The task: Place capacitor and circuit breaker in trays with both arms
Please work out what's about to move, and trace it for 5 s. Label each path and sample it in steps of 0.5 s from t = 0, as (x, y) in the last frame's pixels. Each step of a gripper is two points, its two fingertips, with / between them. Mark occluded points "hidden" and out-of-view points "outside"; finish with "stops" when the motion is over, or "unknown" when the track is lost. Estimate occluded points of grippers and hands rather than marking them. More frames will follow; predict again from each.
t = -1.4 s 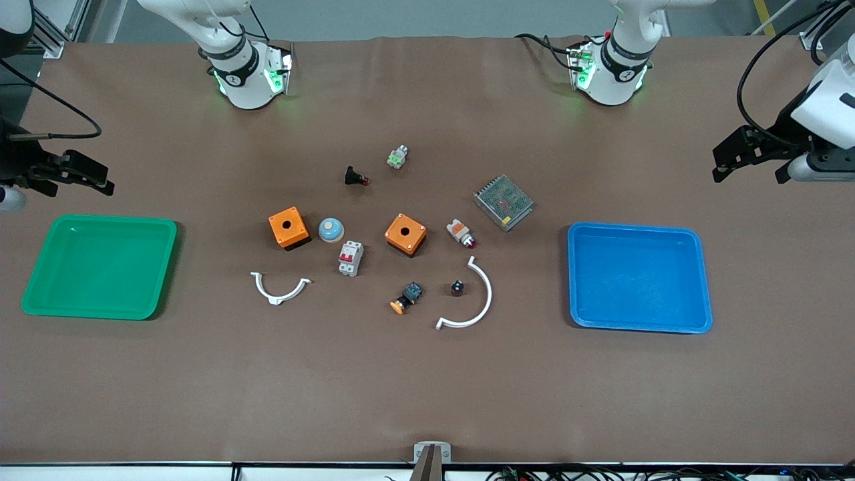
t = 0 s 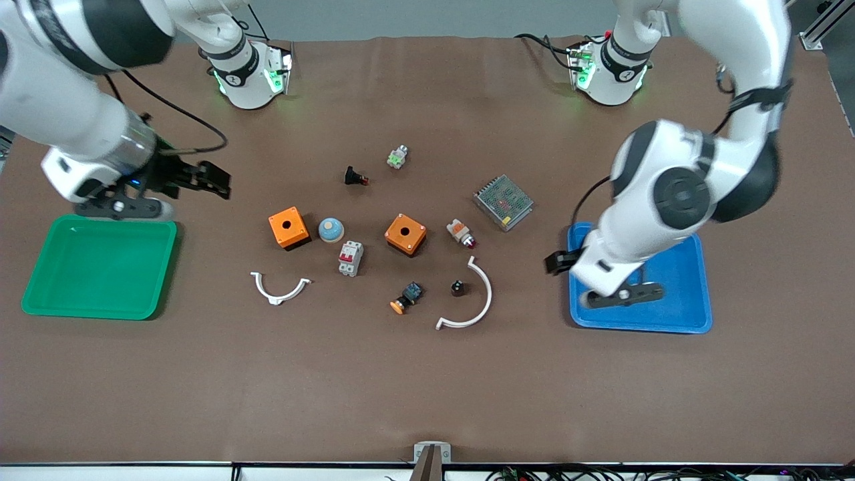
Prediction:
small black capacitor: (457, 287) (457, 287) hidden hidden hidden hidden (497, 317) (592, 320) (646, 289) (641, 266) (636, 261)
white circuit breaker with red switch: (350, 258) (350, 258) (350, 258) (350, 258) (350, 258) (350, 258) (350, 258) (350, 258) (330, 255) (245, 254) (149, 255)
robot's left gripper: (552, 272)/(596, 266) (482, 293)/(517, 287) (451, 291)/(481, 283) (445, 291)/(470, 283) (448, 291)/(468, 285) (452, 292)/(464, 288) (492, 319)/(505, 313) (606, 326)/(618, 317) (655, 287)/(665, 278) (641, 265)/(651, 257) (633, 265)/(645, 255)
robot's right gripper: (182, 195)/(229, 195) (247, 228)/(290, 230) (297, 237)/(335, 240) (317, 243)/(353, 247) (322, 248)/(357, 252) (329, 255)/(358, 258) (338, 256)/(357, 258) (341, 257)/(356, 259) (327, 255)/(342, 258) (234, 255)/(251, 257) (131, 258)/(147, 259)

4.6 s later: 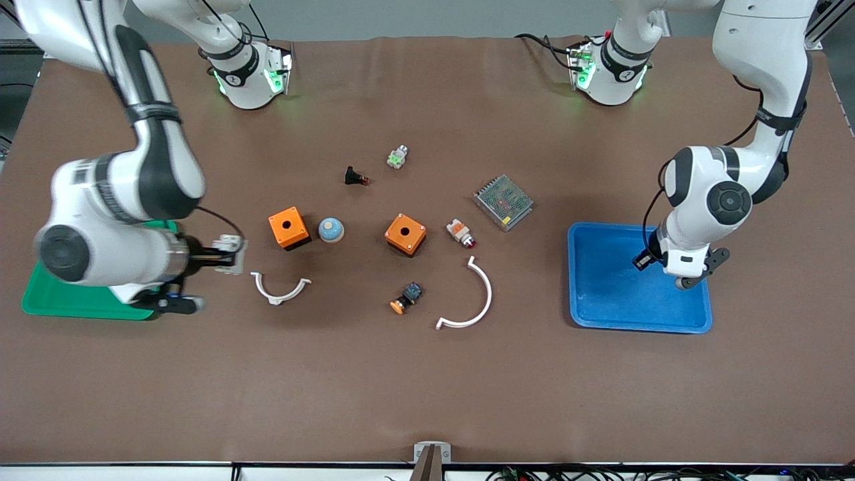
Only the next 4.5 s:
white circuit breaker with red switch: (230, 254) (137, 255) (81, 255) (84, 272) (87, 280) (94, 277) stops
robot's left gripper: (639, 264)/(648, 256) (632, 267)/(647, 255) (646, 289)/(674, 267) (699, 296)/(734, 271) (732, 282)/(778, 261) (768, 222)/(824, 209) (770, 195)/(828, 183) (764, 167)/(823, 159) (736, 161)/(793, 157) (737, 159)/(794, 155)
robot's right gripper: (219, 255)/(236, 257) (121, 257)/(137, 258) (57, 256)/(73, 257) (68, 274)/(84, 274) (69, 283)/(84, 283) (76, 276)/(90, 277) (49, 268)/(85, 268) (2, 215)/(48, 215) (45, 161)/(95, 163) (86, 161)/(134, 162)

